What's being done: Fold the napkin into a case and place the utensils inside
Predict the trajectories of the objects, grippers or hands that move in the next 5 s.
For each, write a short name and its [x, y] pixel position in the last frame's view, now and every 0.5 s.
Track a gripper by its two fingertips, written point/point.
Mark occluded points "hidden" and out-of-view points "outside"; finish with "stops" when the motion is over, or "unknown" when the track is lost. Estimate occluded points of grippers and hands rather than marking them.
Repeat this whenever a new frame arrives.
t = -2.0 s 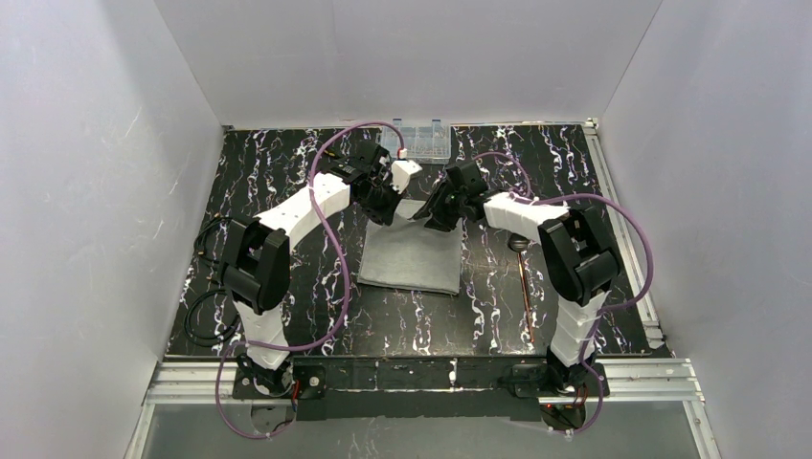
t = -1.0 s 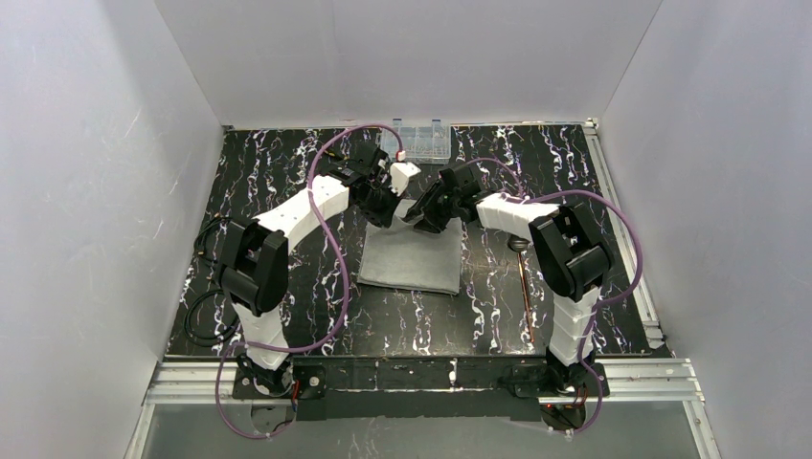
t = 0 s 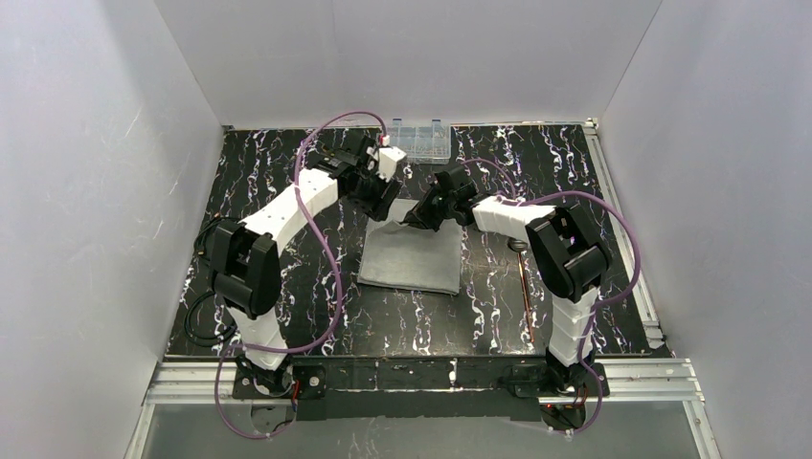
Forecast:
left gripper: [376, 221]/[384, 219] [372, 218]/[381, 218] [376, 225]/[385, 225] [373, 230]/[384, 232] [372, 228]/[384, 229] [371, 221]/[381, 222] [366, 213]/[375, 214] [366, 220]/[375, 221] [363, 244]/[372, 246] [365, 262]/[375, 266] [363, 266]/[373, 271]
right gripper: [401, 222]/[405, 224] [394, 225]/[398, 227] [396, 232]/[399, 234] [395, 229]/[398, 232] [395, 228]/[398, 231] [395, 231]/[399, 233] [396, 235]/[400, 237] [396, 230]/[400, 233] [402, 226]/[406, 228] [419, 237]/[422, 238] [428, 245]/[432, 246]

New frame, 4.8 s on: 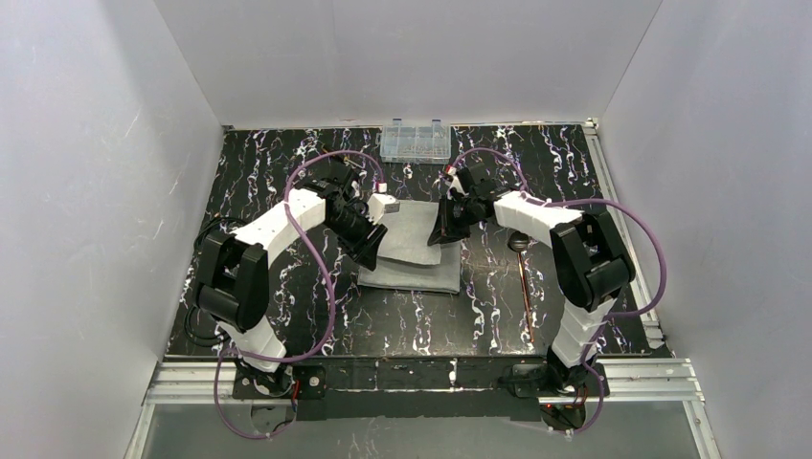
left gripper: [363, 265]/[373, 270] [363, 269]/[373, 274] [363, 275]/[373, 279] [363, 276]/[374, 281] [364, 278]/[374, 283] [364, 279]/[374, 284] [363, 281]/[373, 286] [359, 284]/[369, 289] [360, 280]/[370, 285] stops
right gripper: [426, 243]/[430, 245] [434, 248]/[437, 249] [440, 253]/[445, 254] [443, 256]/[449, 258] [446, 260]/[454, 261] [450, 248]/[461, 250] [441, 213]/[450, 218] [446, 221]/[453, 226] [449, 242]/[457, 247] [453, 262]/[461, 269] [456, 276]/[464, 282]

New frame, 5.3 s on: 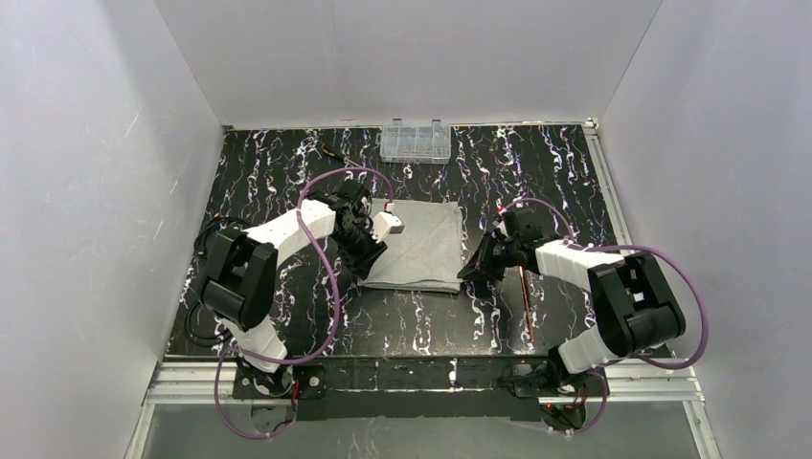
right gripper: [457, 275]/[464, 282] [459, 280]/[466, 284] [458, 281]/[463, 284] [458, 286]/[463, 289] [460, 294]/[467, 299] [463, 237]/[476, 245] [461, 221]/[472, 226] [457, 223]/[467, 227] [455, 224]/[466, 228] [459, 206]/[469, 211] [448, 212]/[456, 216]

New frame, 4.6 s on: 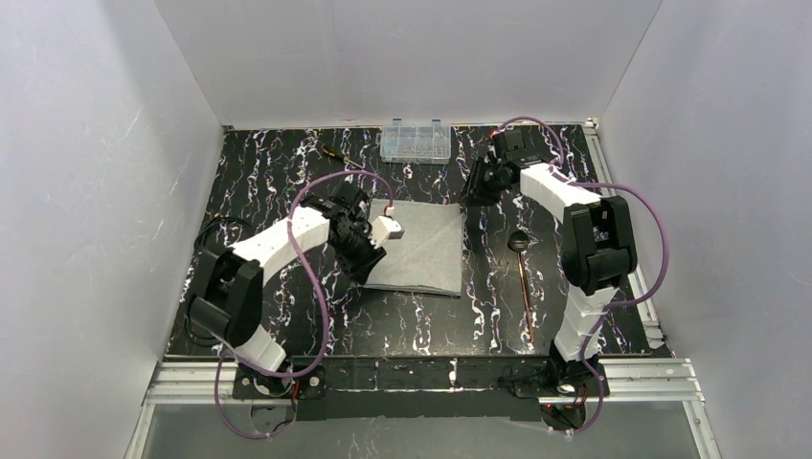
left gripper: [353, 279]/[363, 284] [368, 280]/[379, 284] [363, 288]/[373, 292] [358, 285]/[370, 289] [345, 291]/[355, 292] [352, 298]/[362, 288] [357, 297]/[366, 285] [358, 293]/[366, 282] stops
right gripper: [461, 200]/[471, 205] [443, 217]/[451, 221] [440, 218]/[447, 221] [441, 217]/[451, 222] [452, 219]/[474, 225] [467, 233]/[488, 236] [469, 231]/[489, 232] [460, 242]/[480, 263] [441, 290]/[473, 305] [429, 311]/[457, 317] [429, 304]/[446, 308]

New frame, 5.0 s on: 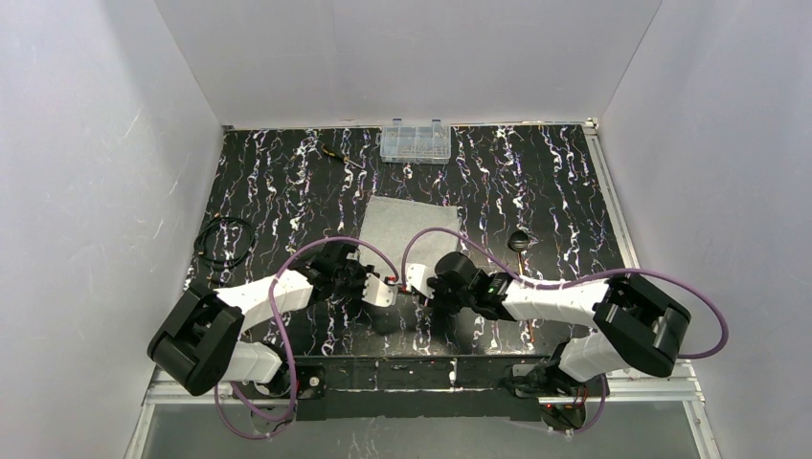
grey cloth napkin: [407, 246] [407, 246] [406, 240] [402, 258] [397, 277] [392, 289] [385, 262] [380, 243] [390, 291] [398, 283] [401, 264]
left gripper: [358, 288]/[364, 280] [358, 285]/[363, 280] [354, 273]/[357, 269] [350, 266]/[353, 263] [345, 260]/[349, 257] [340, 251]/[344, 248] [335, 227]/[339, 224] [328, 244]/[333, 242] [328, 278]/[333, 275] [343, 249]/[348, 246] [354, 226]/[359, 224]
right gripper: [429, 303]/[445, 307] [429, 298]/[439, 301] [429, 278]/[434, 282] [432, 268]/[437, 271] [435, 257]/[440, 260] [437, 245]/[442, 248] [429, 222]/[434, 226] [418, 230]/[423, 234] [431, 251]/[436, 254] [440, 237]/[446, 240] [441, 218]/[447, 220]

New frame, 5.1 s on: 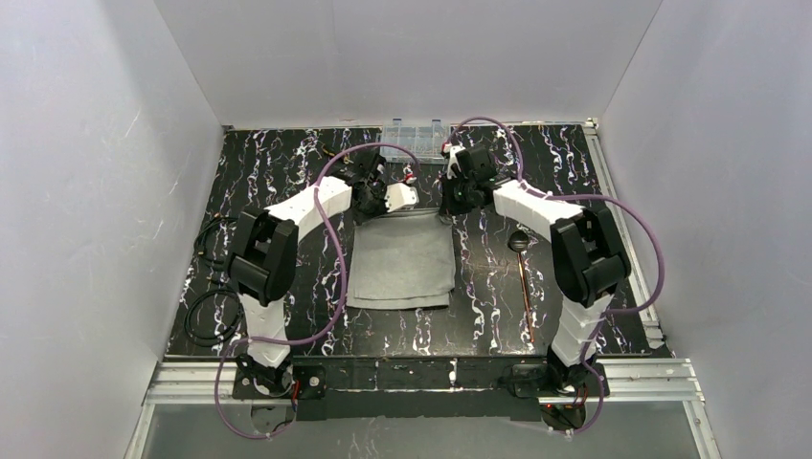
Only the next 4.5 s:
left gripper: [355, 223]/[360, 221] [348, 229]/[369, 221] [340, 248]/[375, 232] [347, 302]/[370, 272] [358, 303]/[376, 280] [369, 296]/[378, 284] [369, 294]/[379, 282] [363, 295]/[378, 276] [357, 296]/[377, 270] [368, 283]/[377, 274]
right gripper: [440, 213]/[447, 216] [441, 210]/[455, 210] [445, 222]/[464, 221] [447, 294]/[465, 297] [439, 292]/[457, 297] [436, 289]/[456, 290] [434, 289]/[455, 290] [433, 290]/[455, 293] [432, 290]/[454, 295] [434, 268]/[455, 290]

